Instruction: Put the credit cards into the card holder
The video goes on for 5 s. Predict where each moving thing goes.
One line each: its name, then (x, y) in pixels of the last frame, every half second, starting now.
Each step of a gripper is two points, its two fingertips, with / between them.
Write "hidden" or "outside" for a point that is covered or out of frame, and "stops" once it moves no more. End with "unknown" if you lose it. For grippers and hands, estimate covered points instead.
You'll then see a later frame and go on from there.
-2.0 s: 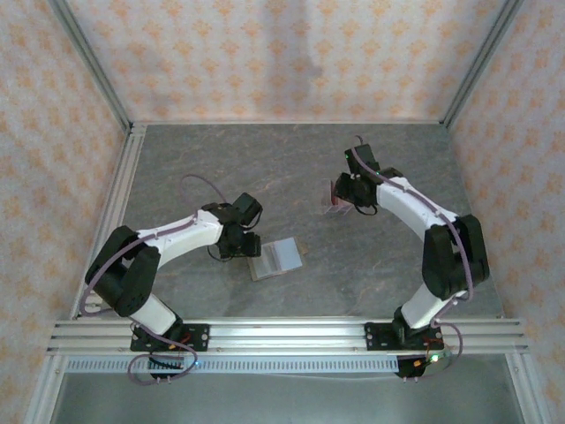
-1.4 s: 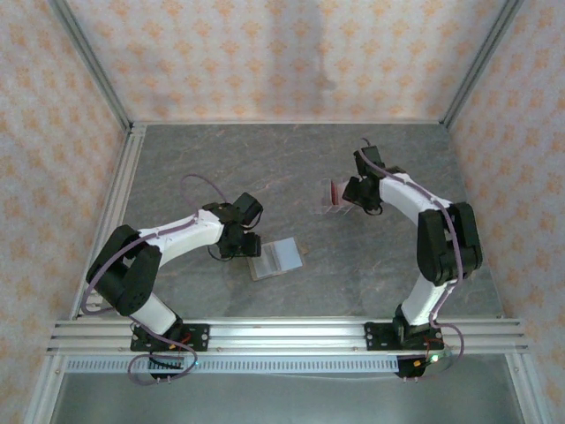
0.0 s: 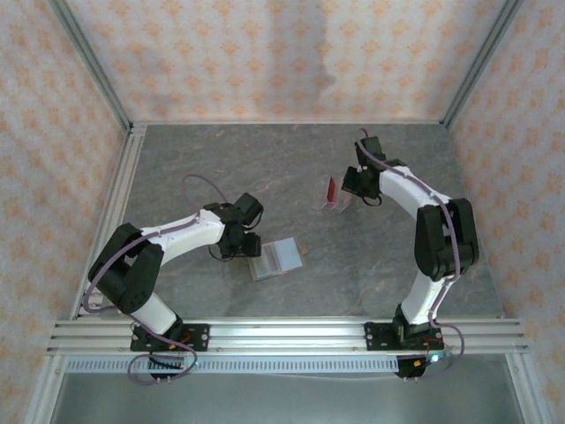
pale pink credit card: (344, 193) (345, 188) (308, 212) (285, 225) (279, 231) (278, 236) (279, 239) (276, 245) (275, 248) stops
robot's left gripper: (237, 253)/(255, 253) (238, 253)/(255, 252) (238, 253)/(255, 252) (244, 254)/(258, 254) (249, 254)/(257, 254) stops
robot's right gripper: (351, 188)/(352, 188) (353, 182)/(353, 182) (310, 206)/(310, 206) (289, 224)/(289, 224) (283, 233)/(283, 233) (282, 234)/(282, 234) (284, 239)/(284, 239) (282, 242)/(282, 242) (280, 246)/(280, 246) (282, 247)/(282, 247) (285, 248)/(285, 248)

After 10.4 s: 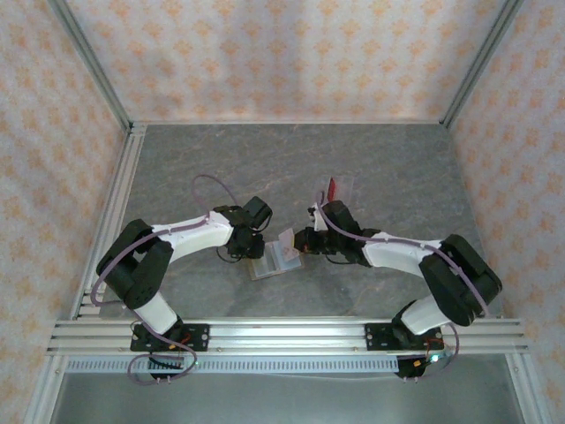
pale pink credit card: (289, 245) (280, 245) (276, 246) (273, 249) (270, 251) (269, 254) (267, 257) stops
robot's left gripper: (249, 254)/(256, 254) (249, 254)/(256, 254) (249, 254)/(256, 254) (249, 254)/(255, 254) (249, 254)/(255, 254) (249, 254)/(255, 254) (250, 254)/(256, 254) (248, 254)/(254, 255) (248, 254)/(255, 254) (242, 245)/(251, 245) (244, 249)/(252, 249)
robot's right gripper: (293, 242)/(293, 242) (284, 241)/(284, 241) (281, 244)/(281, 244) (278, 247)/(278, 247) (275, 248)/(275, 248) (277, 254)/(277, 254) (272, 256)/(272, 256) (269, 257)/(269, 257) (268, 253)/(278, 253) (274, 241)/(282, 241) (282, 245)/(292, 243)

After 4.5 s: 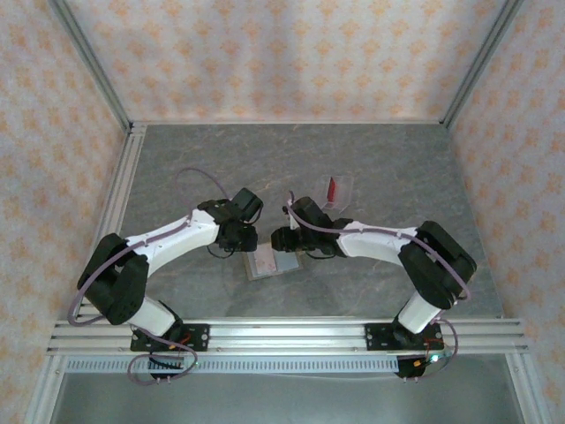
robot's left gripper: (242, 245)/(251, 245) (244, 249)/(252, 249) (244, 250)/(252, 250) (242, 254)/(250, 255) (249, 259)/(256, 259) stops
robot's right gripper: (273, 242)/(282, 241) (282, 245)/(292, 242) (282, 247)/(290, 244) (285, 246)/(285, 246) (281, 251)/(281, 251) (271, 244)/(275, 244) (273, 249)/(279, 250) (279, 258)/(287, 259) (282, 262)/(286, 263) (290, 259)/(290, 259) (273, 254)/(276, 254)

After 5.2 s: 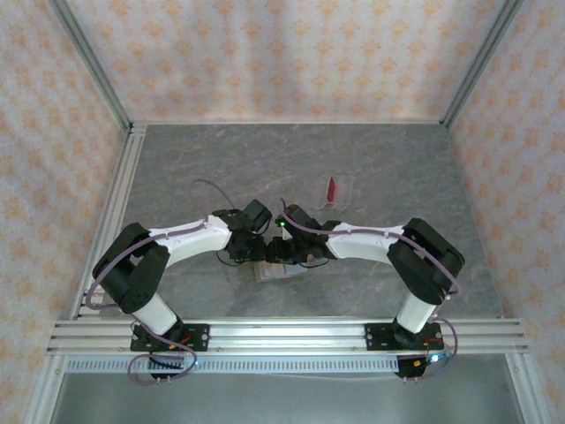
red credit card: (331, 190) (331, 190) (331, 190) (331, 190) (331, 190) (332, 189) (327, 195) (310, 210) (294, 225) (286, 237) (283, 241)
robot's left gripper: (252, 257)/(260, 257) (234, 249)/(246, 247) (236, 248)/(252, 247) (237, 249)/(253, 248) (236, 250)/(253, 250) (236, 251)/(253, 250) (237, 252)/(253, 251) (239, 252)/(255, 252) (248, 252)/(264, 252) (247, 255)/(262, 255) (247, 256)/(260, 257)
robot's right gripper: (268, 258)/(274, 258) (259, 253)/(269, 254) (307, 181)/(322, 184) (322, 189)/(332, 189) (330, 188)/(331, 188) (335, 189)/(335, 189) (339, 186)/(339, 186) (327, 195)/(327, 195) (298, 230)/(298, 230) (290, 235)/(290, 235) (288, 240)/(288, 240)

